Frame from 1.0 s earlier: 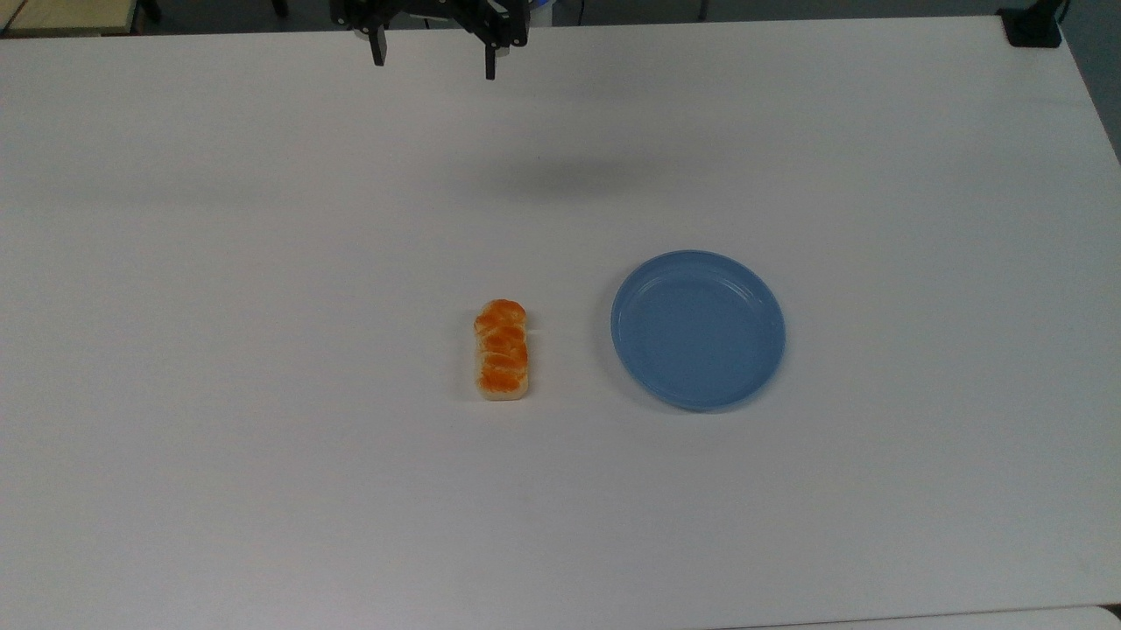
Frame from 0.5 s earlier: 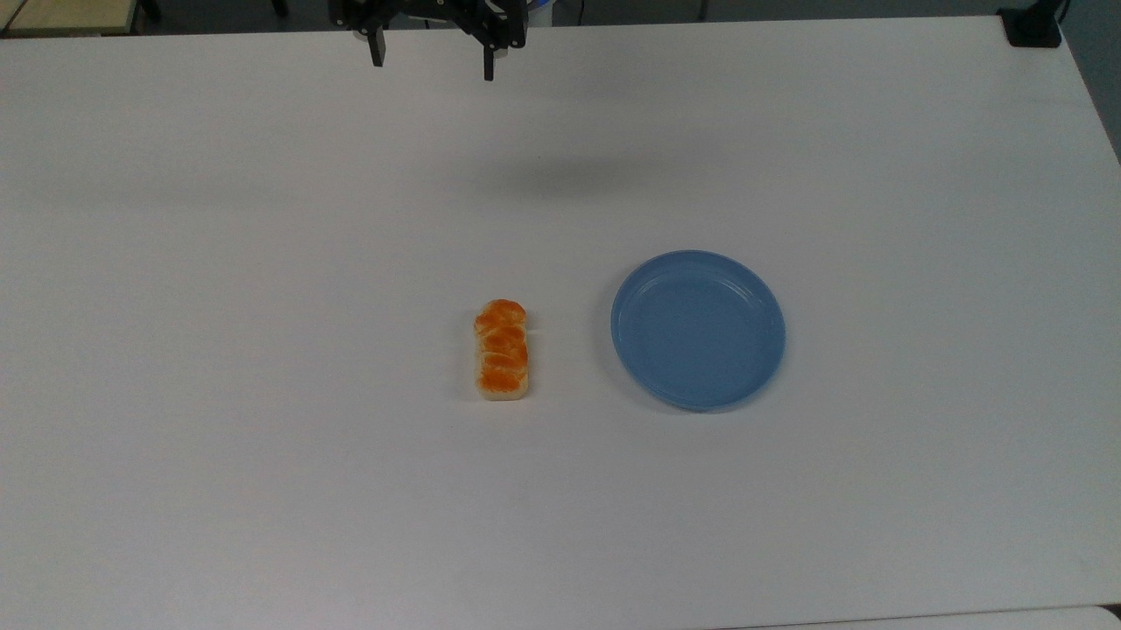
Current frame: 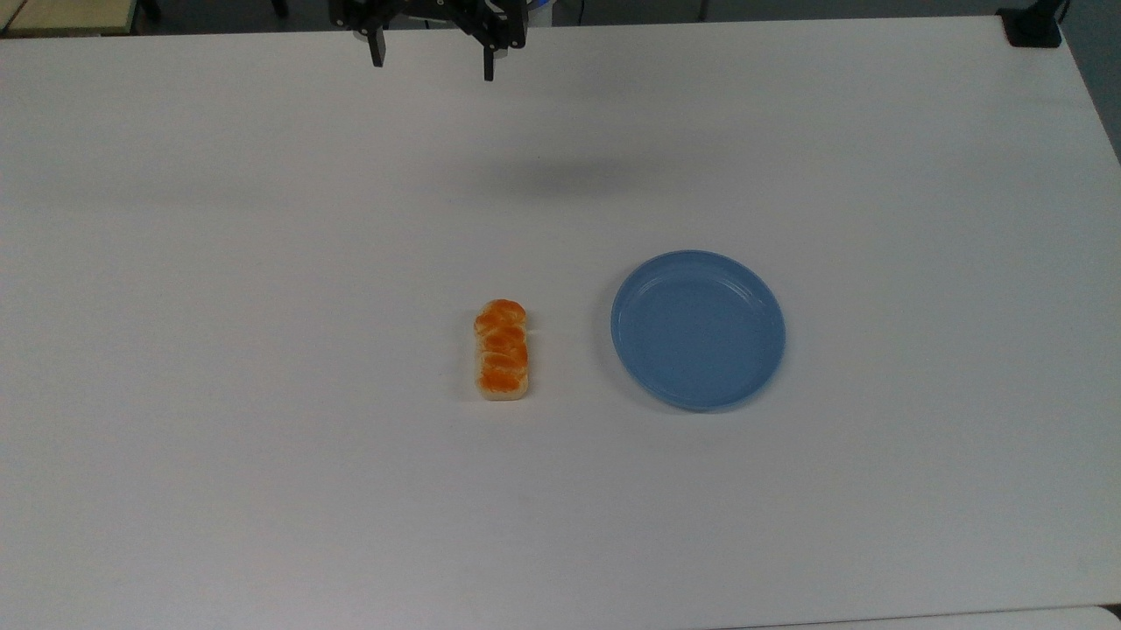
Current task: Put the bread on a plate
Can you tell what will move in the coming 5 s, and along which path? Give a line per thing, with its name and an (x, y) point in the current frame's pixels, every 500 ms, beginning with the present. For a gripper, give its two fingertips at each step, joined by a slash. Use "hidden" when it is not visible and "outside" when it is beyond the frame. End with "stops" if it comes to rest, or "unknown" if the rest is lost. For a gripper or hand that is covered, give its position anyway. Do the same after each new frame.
bread loaf: (503, 350) (503, 350) (503, 350) (503, 350) (503, 350) (503, 350) (504, 352) (554, 345) (660, 323) (698, 336) (699, 336)
gripper: (385, 58)/(483, 71) (383, 69)/(482, 81) (383, 111)/(481, 124) (401, 231)/(492, 242) (449, 317)/(530, 324) (465, 342)/(542, 347) (489, 355)/(525, 358) (539, 350)/(575, 350) (652, 324)/(687, 325) (679, 340)/(721, 342) (650, 319)/(731, 324)

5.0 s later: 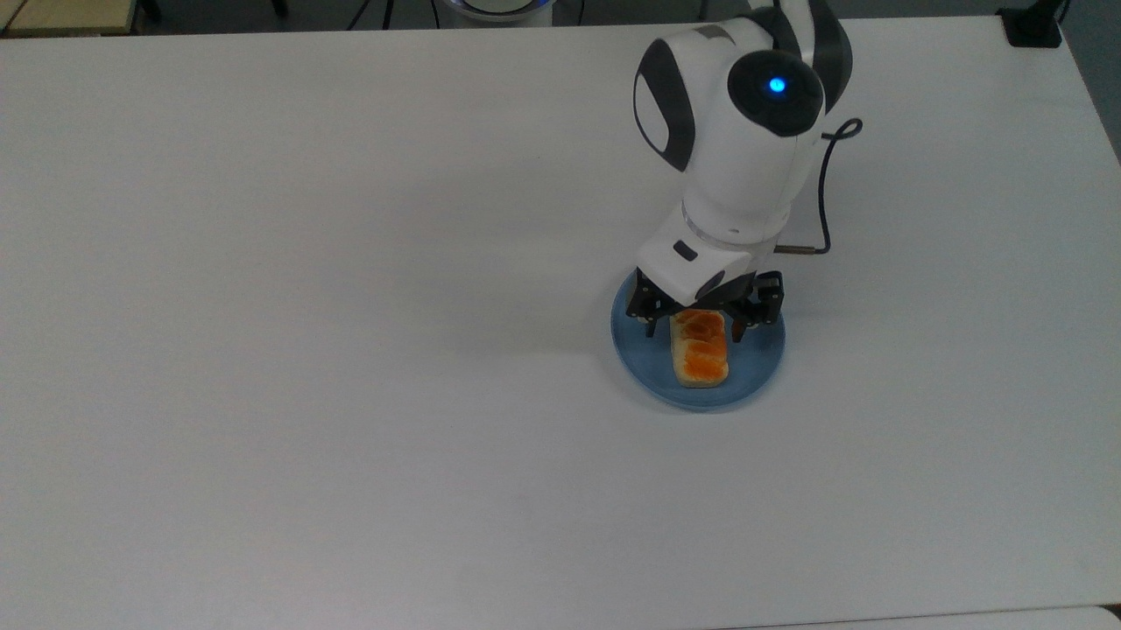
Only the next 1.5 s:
gripper: (654, 327)/(734, 332) (462, 167)/(557, 170) (322, 31)/(425, 43) (334, 30)/(437, 40)

